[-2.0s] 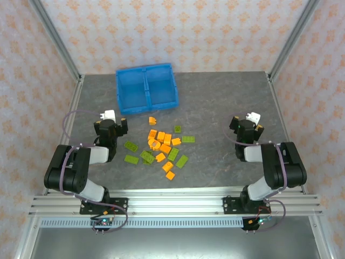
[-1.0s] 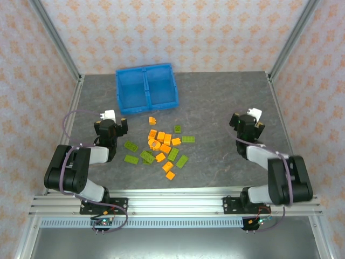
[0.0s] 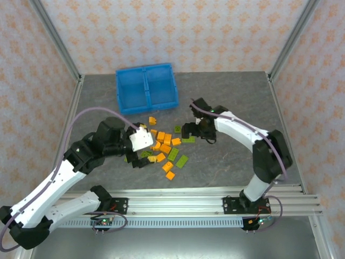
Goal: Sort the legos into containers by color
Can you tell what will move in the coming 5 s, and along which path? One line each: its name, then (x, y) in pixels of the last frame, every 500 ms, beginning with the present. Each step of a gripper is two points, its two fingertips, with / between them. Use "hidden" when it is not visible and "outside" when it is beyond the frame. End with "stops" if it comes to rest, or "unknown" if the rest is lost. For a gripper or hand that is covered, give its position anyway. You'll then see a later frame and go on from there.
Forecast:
long green brick: (188, 139) (188, 139) (188, 140) hidden hidden hidden (160, 102) stops
robot's left gripper: (149, 132)/(156, 155) (149, 146)/(151, 169) (149, 146)/(151, 169) (148, 143)/(151, 166) (137, 131)/(148, 152) (136, 130)/(147, 151) (137, 131)/(148, 152) (144, 136)/(151, 159) (142, 136)/(149, 158) (141, 135)/(149, 157) (139, 135)/(148, 156)
robot's right gripper: (186, 136)/(205, 137) (182, 138)/(198, 138) (182, 139)/(195, 139) (182, 122)/(193, 123) (153, 82)/(164, 84) (154, 87)/(167, 90) (156, 86)/(173, 88) (171, 124)/(189, 123) (174, 129)/(184, 128) (179, 124)/(184, 124) (160, 85)/(166, 85)

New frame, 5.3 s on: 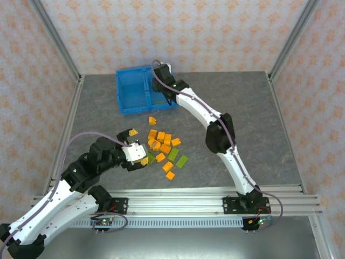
long green brick: (182, 161) (182, 161) (182, 161) (183, 162) (185, 162) (186, 163) hidden hidden hidden (154, 96) (154, 96)
robot's left gripper: (138, 134)/(147, 156) (138, 134)/(147, 156) (139, 134)/(147, 156) (143, 137)/(150, 160) (145, 139)/(150, 162) (145, 139)/(150, 162) (142, 137)/(149, 159) (125, 123)/(142, 140) (125, 122)/(143, 139) (128, 123)/(144, 140) (148, 143)/(151, 166)
robot's right gripper: (156, 83)/(162, 83) (154, 86)/(161, 86) (163, 94)/(173, 94) (179, 152)/(193, 154) (178, 160)/(191, 162) (186, 161)/(193, 162) (168, 116)/(174, 118) (156, 84)/(161, 85) (151, 87)/(160, 89) (156, 90)/(168, 93) (171, 150)/(185, 151)

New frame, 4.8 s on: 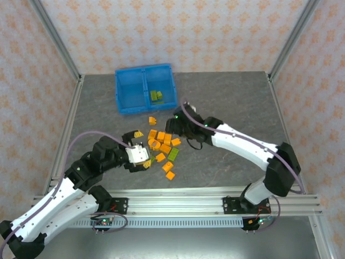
long green brick: (173, 154) (173, 154) hidden hidden hidden hidden (157, 99) (157, 99) (157, 99) hidden hidden
robot's left gripper: (143, 136)/(150, 158) (150, 145)/(152, 168) (150, 146)/(152, 169) (150, 145)/(152, 169) (141, 133)/(152, 153) (126, 119)/(145, 133) (118, 116)/(139, 124) (131, 118)/(152, 122) (145, 127)/(160, 127) (150, 123)/(158, 123) (149, 119)/(154, 119)
robot's right gripper: (169, 126)/(184, 129) (169, 157)/(183, 159) (168, 156)/(177, 157) (179, 154)/(183, 154) (162, 115)/(167, 114) (159, 89)/(163, 88) (158, 94)/(164, 93) (174, 113)/(187, 112) (172, 137)/(189, 135) (174, 139)/(191, 137) (176, 136)/(194, 135)

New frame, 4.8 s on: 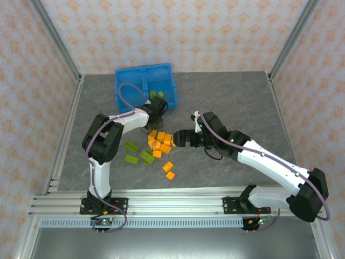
orange brick with black stripes: (152, 135) (152, 135) (152, 135) (152, 135) (152, 135) hidden hidden hidden (145, 118) hidden hidden
robot's left gripper: (151, 124)/(156, 124) (136, 94)/(142, 93) (131, 93)/(137, 92) (131, 96)/(140, 93) (148, 105)/(159, 105) (146, 136)/(156, 137) (148, 133)/(158, 134) (152, 134)/(158, 134) (146, 122)/(150, 122) (128, 77)/(132, 76) (130, 91)/(137, 90)
robot's right gripper: (175, 137)/(192, 136) (177, 134)/(195, 134) (181, 133)/(199, 134) (182, 134)/(199, 135) (181, 131)/(199, 133) (183, 132)/(201, 133) (184, 131)/(202, 133) (184, 131)/(203, 134) (178, 133)/(195, 135) (179, 132)/(195, 134) (181, 131)/(198, 133)

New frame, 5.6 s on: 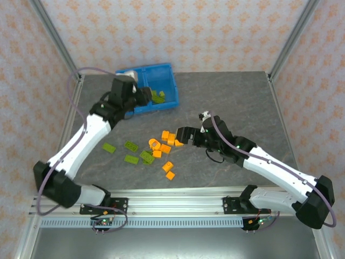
rounded orange brick: (155, 145) (155, 145) (155, 145) hidden hidden hidden hidden hidden (126, 96) stops
orange brick: (165, 149) (165, 149) (165, 149) (170, 152) (174, 154) stops
robot's left gripper: (139, 94)/(147, 92) (143, 142)/(156, 138) (149, 146)/(162, 141) (150, 145)/(159, 143) (143, 120)/(151, 118) (127, 82)/(134, 79) (126, 87)/(134, 84) (120, 79)/(132, 73) (151, 117)/(164, 116) (157, 132)/(170, 133) (157, 134)/(163, 135)

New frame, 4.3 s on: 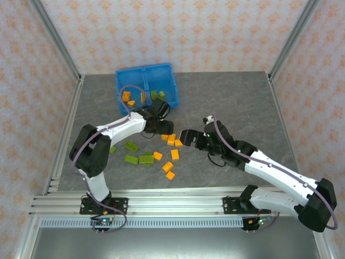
orange brick: (165, 135) (162, 134) (160, 132) hidden hidden (137, 96) (137, 96) (137, 96) hidden hidden hidden
robot's left gripper: (156, 129)/(169, 130) (156, 133)/(166, 134) (157, 130)/(162, 131) (128, 76)/(134, 75) (129, 94)/(137, 93) (126, 86)/(137, 81) (141, 113)/(156, 128) (145, 147)/(148, 170) (131, 130)/(143, 151) (107, 127)/(127, 140) (115, 126)/(133, 142)
robot's right gripper: (183, 135)/(199, 138) (183, 135)/(200, 138) (182, 136)/(198, 139) (182, 136)/(198, 139) (185, 134)/(201, 137) (182, 137)/(199, 140) (170, 150)/(186, 149) (172, 155)/(179, 154) (156, 123)/(161, 123) (129, 94)/(133, 93) (128, 98)/(133, 97)

